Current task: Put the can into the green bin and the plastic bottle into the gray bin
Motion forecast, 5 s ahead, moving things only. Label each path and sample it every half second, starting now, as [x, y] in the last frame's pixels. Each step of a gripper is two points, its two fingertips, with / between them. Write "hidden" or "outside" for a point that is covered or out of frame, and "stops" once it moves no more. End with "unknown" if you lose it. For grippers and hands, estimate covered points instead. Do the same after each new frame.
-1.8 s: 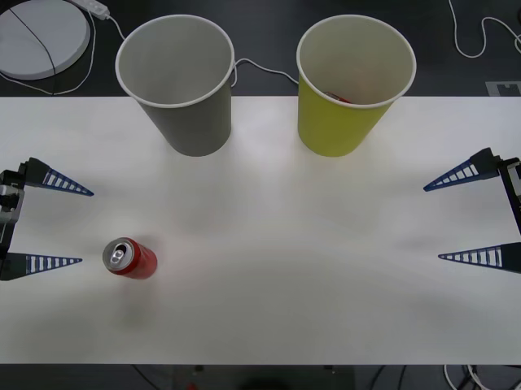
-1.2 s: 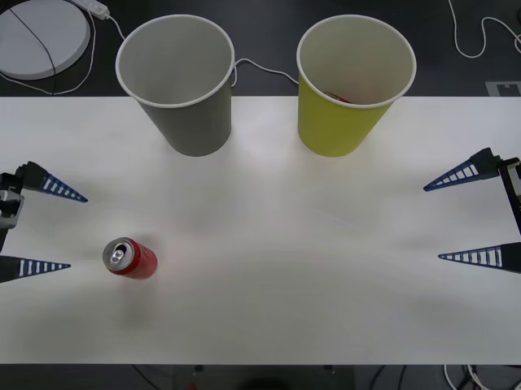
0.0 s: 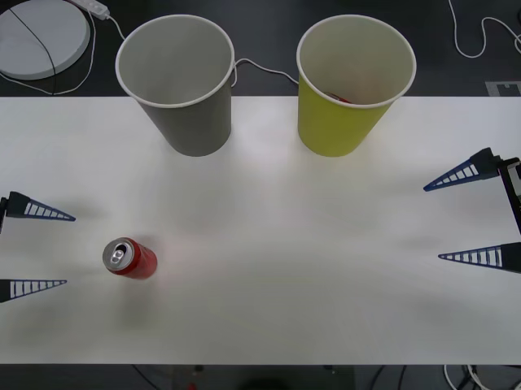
red soda can: [130, 258] [130, 258] [130, 258] [130, 258] [130, 258] [139, 257] [143, 252] [129, 237] [110, 223] [101, 211] [107, 199]
robot's left gripper: [65, 281]/[75, 224] [86, 288]/[91, 233] [109, 290]/[111, 237] [129, 290]/[129, 238] [149, 288]/[146, 237] [153, 271]/[152, 249] [152, 257]/[152, 251] [134, 244]/[134, 238] [113, 227]/[113, 221] [108, 215]/[107, 209] [112, 204]/[110, 197]

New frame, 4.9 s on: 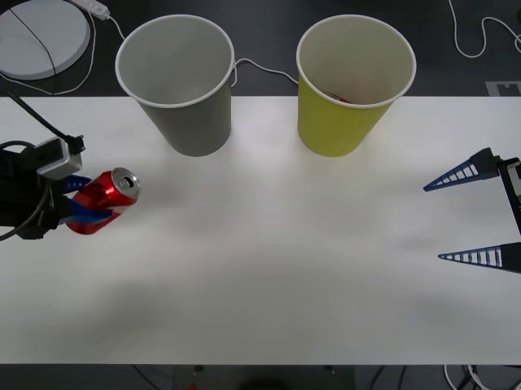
red soda can: [103, 202] [133, 181] [195, 132] [260, 82] [325, 31] [364, 18] [373, 33] [350, 81] [338, 99] stops
robot's left gripper: [109, 206]/[108, 200] [140, 187]/[138, 180] [182, 148]/[180, 141] [253, 97]/[250, 90] [328, 33]/[324, 27] [379, 13]/[374, 7] [388, 20]/[375, 3] [385, 32]/outside [321, 23]/outside [234, 51]/outside [154, 70]/[149, 15]

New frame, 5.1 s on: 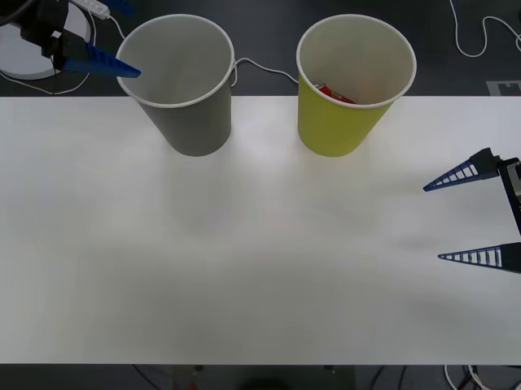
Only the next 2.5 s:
robot's left gripper: [135, 74]/[130, 18] [99, 132]/[100, 72] [93, 192]/[101, 129] [93, 227]/[107, 165] [117, 243]/[128, 183] [124, 245]/[135, 185]

